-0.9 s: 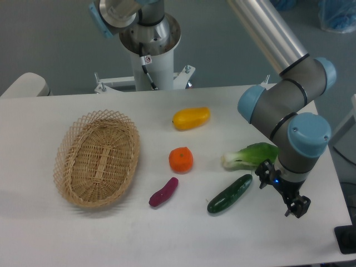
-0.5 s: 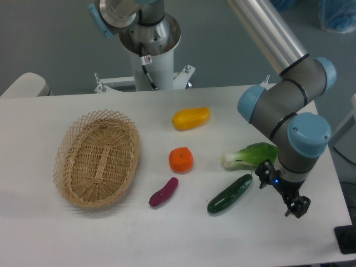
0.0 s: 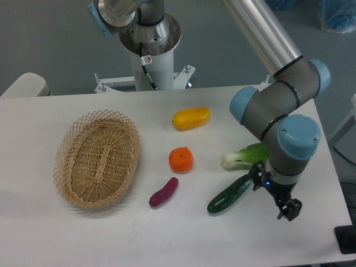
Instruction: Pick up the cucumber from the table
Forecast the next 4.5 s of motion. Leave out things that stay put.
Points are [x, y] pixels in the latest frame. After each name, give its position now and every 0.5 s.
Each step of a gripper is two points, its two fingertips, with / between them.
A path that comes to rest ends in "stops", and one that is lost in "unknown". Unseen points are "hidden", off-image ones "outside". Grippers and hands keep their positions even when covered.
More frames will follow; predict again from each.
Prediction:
dark green cucumber: [230, 194] [230, 194] [230, 194] [230, 194] [230, 193] [230, 193] [235, 196] [246, 199] [254, 205] [259, 211]
gripper: [281, 215]/[258, 189] [264, 214]/[241, 190] [244, 209]/[222, 185] [241, 207]/[220, 184] [236, 210]/[217, 187] [231, 205]/[218, 190] [234, 207]/[224, 195] [248, 211]/[236, 198] [256, 217]/[243, 203] [261, 224]/[248, 210]

